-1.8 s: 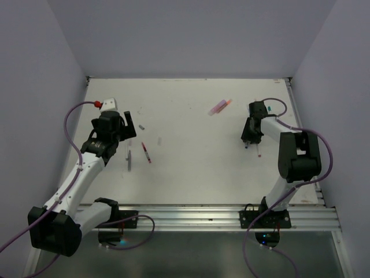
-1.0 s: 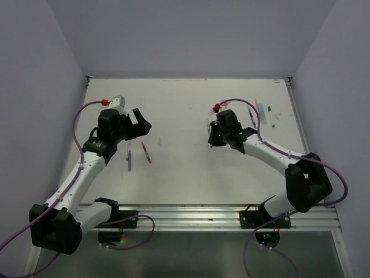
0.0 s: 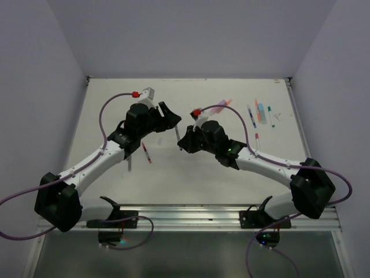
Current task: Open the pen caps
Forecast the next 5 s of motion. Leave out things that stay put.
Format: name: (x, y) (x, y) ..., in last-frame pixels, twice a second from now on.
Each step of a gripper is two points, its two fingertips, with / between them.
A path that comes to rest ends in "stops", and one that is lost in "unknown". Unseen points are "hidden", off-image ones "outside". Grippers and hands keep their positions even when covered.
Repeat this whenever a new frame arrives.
grey pen with blue end: (177, 135) (176, 134) (175, 134) (175, 134) (175, 133) (174, 130) (172, 122) (172, 117) (175, 156) (173, 158) (173, 150)
clear pen cap: (175, 123) hidden hidden hidden hidden hidden hidden hidden hidden hidden (146, 120)
robot's left gripper: (170, 120)/(180, 118) (176, 121)/(179, 120) (175, 123)/(177, 122) (175, 124)/(177, 124) (174, 123)/(176, 123) (174, 117)/(175, 116) (170, 107)/(172, 107) (170, 98)/(171, 97) (155, 69)/(157, 68) (108, 52)/(110, 51) (139, 105)/(141, 105)
robot's right gripper: (179, 143)/(179, 143) (177, 143)/(177, 143) (175, 145)/(177, 144) (172, 146)/(174, 145) (172, 145)/(174, 144) (171, 141)/(172, 141) (169, 134)/(171, 134) (169, 127)/(170, 127) (168, 145)/(170, 145) (174, 167)/(176, 166) (174, 156)/(175, 155)

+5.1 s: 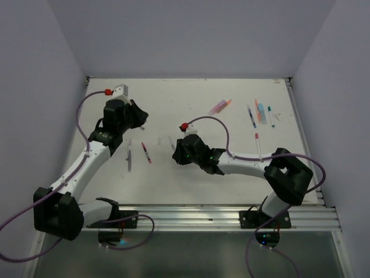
grey pen with blue end: (174, 148) (170, 151) (166, 151) stops
clear pen cap: (146, 120) (151, 139) (150, 143) stops
red pen: (146, 152) (146, 152) (145, 153) (142, 155) (137, 157) stops
white marker with red end: (258, 145) (258, 145) (258, 145) (258, 145) (258, 145) hidden (258, 145) (258, 145) (231, 147) (192, 143) (183, 144)
red marker cap: (257, 136) (257, 136) (257, 136) (257, 136) (257, 136) hidden hidden hidden hidden (186, 133) (179, 133)
robot's left gripper: (145, 115)/(147, 114) (151, 137)/(153, 137) (148, 143)/(153, 142) (141, 140)/(157, 136) (130, 118)/(149, 113) (110, 123)/(132, 118) (110, 126)/(132, 122) (110, 126)/(132, 122) (124, 126)/(144, 123) (163, 122)/(179, 120) (176, 128)/(187, 126)
robot's right gripper: (174, 156)/(175, 155) (169, 157)/(171, 157) (164, 156)/(165, 156) (161, 156)/(164, 156) (164, 154)/(173, 152) (234, 124)/(249, 128) (254, 138)/(266, 143) (255, 143)/(261, 146) (234, 146)/(234, 146) (191, 141)/(192, 141) (182, 142)/(182, 142)

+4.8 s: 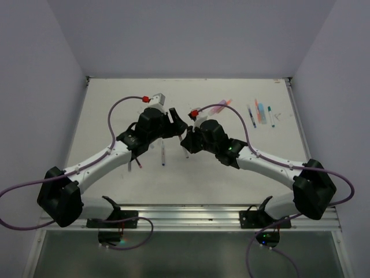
white marker with red end: (183, 144) (183, 143) (182, 142) (181, 139) (181, 138) (181, 137) (182, 126) (184, 145) (183, 155) (178, 154) (174, 155)
robot's left gripper: (174, 127)/(186, 125) (180, 130)/(186, 128) (181, 128)/(182, 127) (181, 123)/(183, 122) (181, 124)/(183, 124) (182, 123)/(183, 123) (182, 108)/(184, 108) (142, 34)/(144, 33) (143, 68)/(145, 68) (148, 130)/(150, 129) (143, 143)/(144, 143)
robot's right gripper: (182, 142)/(183, 142) (181, 141)/(181, 141) (180, 140)/(181, 140) (177, 149)/(182, 146) (176, 147)/(180, 145) (177, 147)/(179, 146) (176, 135)/(178, 134) (183, 173)/(184, 172) (180, 163)/(181, 162) (175, 159)/(177, 158) (173, 161)/(174, 161)

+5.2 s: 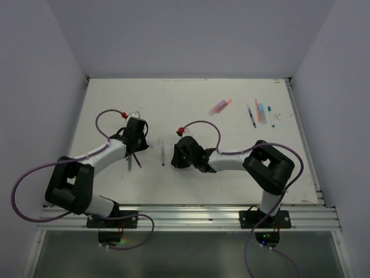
dark blue pen: (251, 116) (251, 116) (251, 116) (251, 116) (251, 116) (251, 116) (251, 116) (252, 116) (244, 118) (206, 122) (189, 130)
clear pen cap: (249, 108) (249, 108) (249, 108) (249, 108) hidden hidden (249, 108) hidden hidden (201, 111) (186, 118)
robot's left gripper: (141, 146)/(144, 145) (135, 148)/(148, 144) (123, 123)/(144, 119) (113, 126)/(135, 122) (113, 126)/(135, 122) (113, 127)/(135, 124) (111, 127)/(133, 123) (111, 127)/(133, 123) (111, 127)/(133, 123) (136, 118)/(154, 114) (171, 118)/(187, 114)
robot's right gripper: (172, 162)/(174, 162) (170, 163)/(172, 162) (168, 161)/(172, 161) (173, 157)/(184, 156) (238, 112)/(252, 116) (249, 113)/(260, 117) (249, 118)/(257, 120) (249, 121)/(255, 122) (244, 124)/(245, 124) (205, 131)/(205, 131) (188, 139)/(188, 139)

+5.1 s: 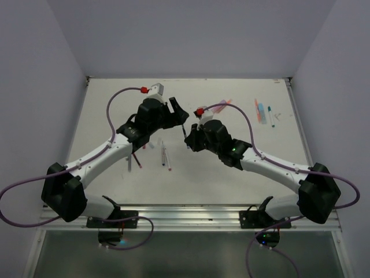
dark blue pen: (184, 133) (183, 133) (182, 134) (181, 134) (179, 136) (179, 131) (181, 138) (184, 146) (183, 149) (179, 151) (173, 155)
clear pen cap: (181, 120) hidden hidden hidden hidden hidden hidden hidden hidden (155, 145) (156, 151)
robot's left gripper: (174, 118)/(188, 114) (178, 116)/(187, 114) (180, 116)/(184, 115) (181, 115)/(182, 114) (178, 118)/(180, 118) (178, 113)/(180, 113) (175, 104)/(177, 104) (145, 54)/(147, 53) (150, 115)/(151, 114) (150, 142)/(153, 142) (143, 143)/(158, 141)
robot's right gripper: (186, 139)/(186, 139) (184, 140)/(184, 140) (184, 141)/(184, 141) (181, 143)/(185, 141) (178, 145)/(183, 143) (175, 141)/(176, 140) (174, 136)/(175, 135) (184, 158)/(185, 157) (180, 153)/(181, 153) (176, 158)/(178, 158) (173, 159)/(174, 159)

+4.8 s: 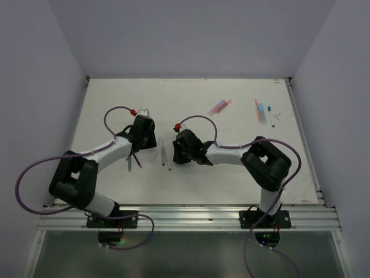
white marker with green cap: (271, 116) (271, 116) (271, 116) (271, 116) (271, 116) (271, 116) (272, 116) (266, 109) (220, 115) (189, 125) (177, 130)
robot's left gripper: (148, 144)/(155, 143) (132, 127)/(152, 122) (109, 120)/(131, 115) (107, 128)/(130, 123) (107, 128)/(129, 123) (107, 127)/(130, 123) (108, 127)/(130, 123) (110, 127)/(132, 123) (138, 122)/(157, 118) (166, 117)/(181, 112) (172, 114)/(181, 111)
robot's right gripper: (174, 159)/(176, 159) (170, 160)/(172, 159) (171, 159)/(178, 157) (226, 115)/(235, 117) (262, 110)/(270, 114) (270, 117)/(277, 120) (271, 120)/(275, 122) (274, 119)/(274, 119) (220, 117)/(220, 117) (183, 137)/(183, 137) (179, 135)/(179, 135)

